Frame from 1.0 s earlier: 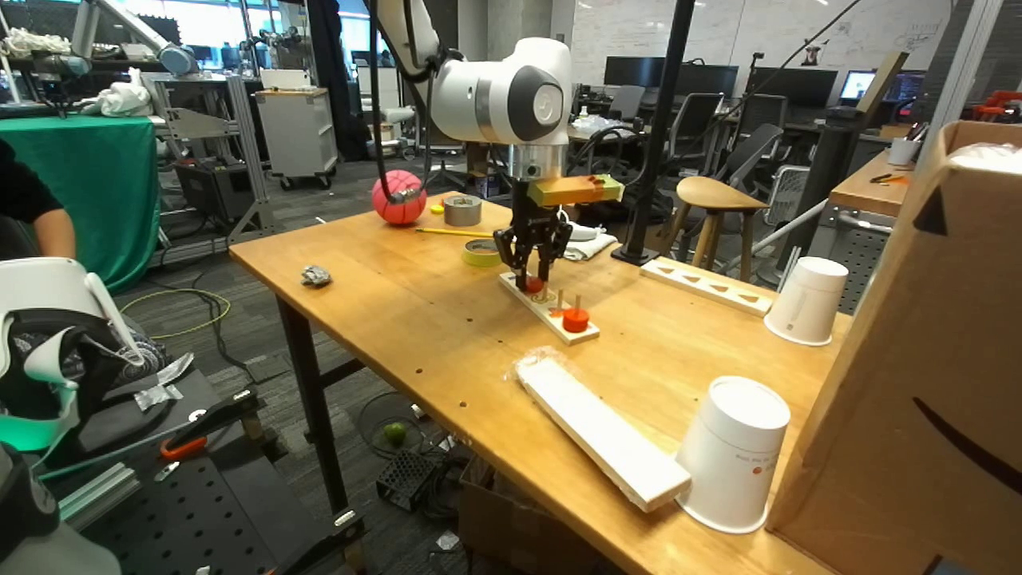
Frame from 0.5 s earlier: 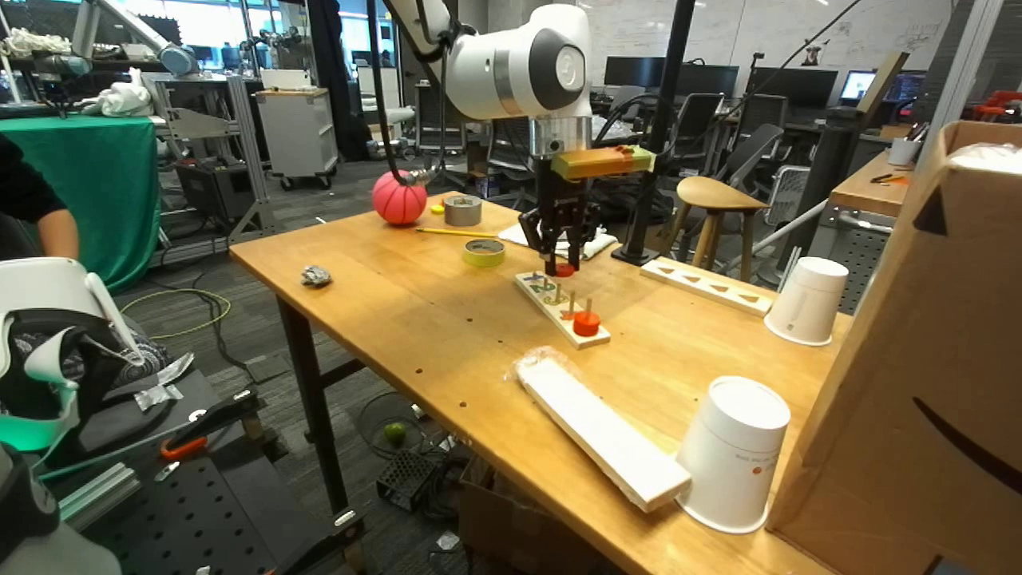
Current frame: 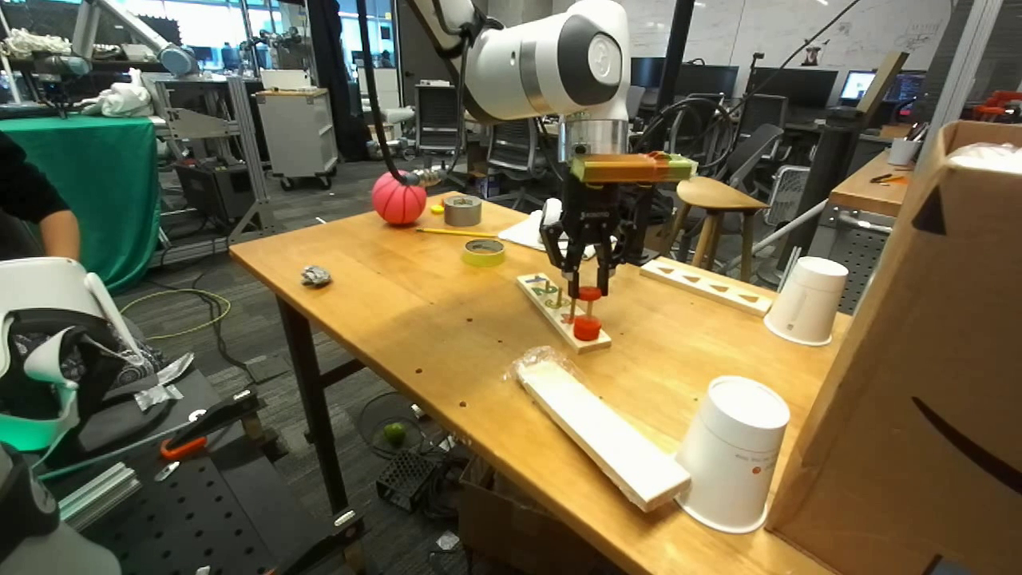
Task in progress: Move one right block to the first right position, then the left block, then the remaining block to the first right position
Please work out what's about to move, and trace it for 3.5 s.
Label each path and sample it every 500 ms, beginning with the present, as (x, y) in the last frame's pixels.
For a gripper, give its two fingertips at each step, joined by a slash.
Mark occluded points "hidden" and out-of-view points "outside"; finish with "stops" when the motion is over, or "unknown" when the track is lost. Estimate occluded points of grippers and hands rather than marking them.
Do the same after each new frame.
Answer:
red ring block: (589, 294) (588, 296) (586, 298) (584, 301) (592, 305) (598, 311) (597, 321) (596, 327)
gripper: (602, 295)/(577, 298) (600, 299)/(573, 301) (601, 294)/(573, 296) (599, 305)/(571, 306) (608, 308)/(579, 309) (614, 316)/(585, 317) (622, 312)/(575, 315) (619, 276)/(561, 286)

